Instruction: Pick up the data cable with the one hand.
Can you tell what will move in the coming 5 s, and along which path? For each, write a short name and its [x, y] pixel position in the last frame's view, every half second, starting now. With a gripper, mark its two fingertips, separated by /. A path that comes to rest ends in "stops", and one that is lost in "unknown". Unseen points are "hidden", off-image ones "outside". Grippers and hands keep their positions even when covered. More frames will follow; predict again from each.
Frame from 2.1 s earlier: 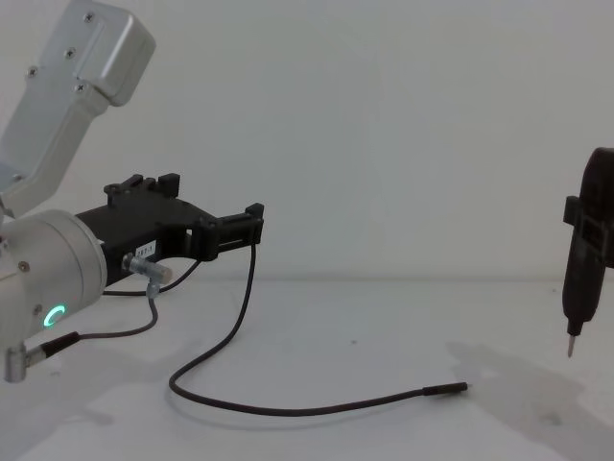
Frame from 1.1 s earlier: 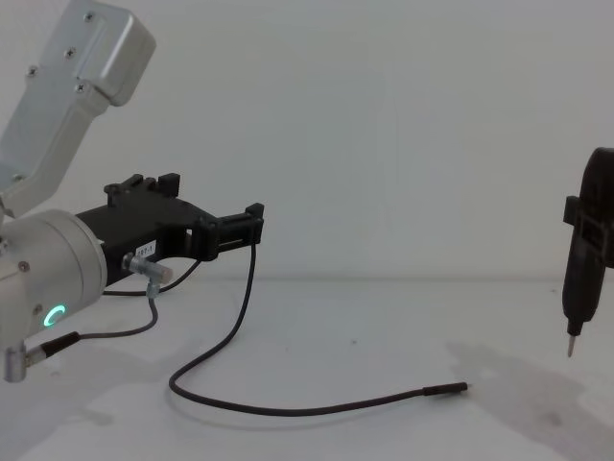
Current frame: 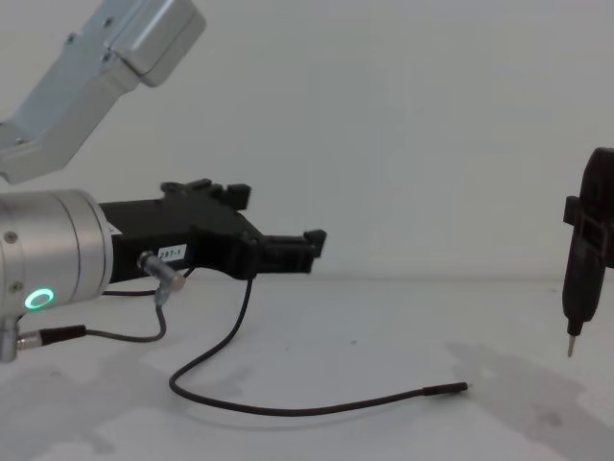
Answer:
black data cable: [233, 332] [233, 332] [233, 332] [233, 332] [233, 332] [233, 332] [233, 332] [233, 332] [227, 329] [219, 324] [219, 314]
black voltage tester pen: [589, 244] [589, 244] [589, 244] [589, 244] [589, 244] [589, 244] [589, 244] [589, 244] [589, 244] [589, 244] [570, 215]
left gripper: [242, 196]/[318, 242] [290, 254]/[352, 313] [318, 301]/[371, 364] [328, 326]/[381, 383] [331, 344]/[384, 399] [328, 355]/[381, 409] [325, 361]/[379, 414] [326, 365]/[375, 413] [337, 373]/[363, 403] [342, 380]/[347, 392] [344, 356]/[349, 368]
right gripper: [579, 213]/[571, 209] [579, 213]/[571, 209] [579, 213]/[571, 209] [579, 213]/[571, 209] [579, 213]/[571, 209] [579, 213]/[571, 209] [579, 213]/[571, 209] [579, 213]/[571, 209] [579, 213]/[571, 209] [579, 213]/[571, 209] [563, 183]/[553, 178]

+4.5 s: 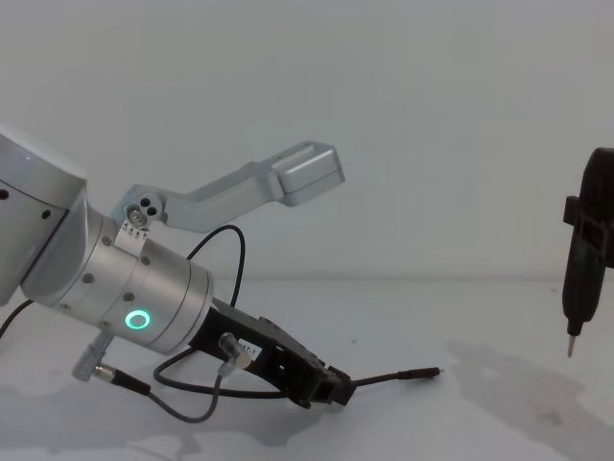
black data cable: [219, 324] [219, 314] [219, 305] [219, 295] [219, 288] stops
black voltage tester pen: [589, 244] [570, 215] [551, 186] [535, 160] [529, 145] [530, 149] [529, 155] [522, 154] [516, 158] [512, 164] [510, 164]
left gripper: [342, 380]/[347, 392] [344, 356]/[349, 368] [346, 332]/[351, 344] [345, 309]/[350, 321] [343, 296]/[348, 309] stops
right gripper: [579, 213]/[571, 209] [563, 183]/[553, 178] [547, 152]/[536, 147] [533, 123]/[521, 118] [528, 106]/[516, 102] [528, 113]/[517, 109] [526, 121]/[515, 117] [519, 119]/[509, 114] [511, 121]/[501, 117] [506, 125]/[496, 121] [504, 126]/[494, 121]

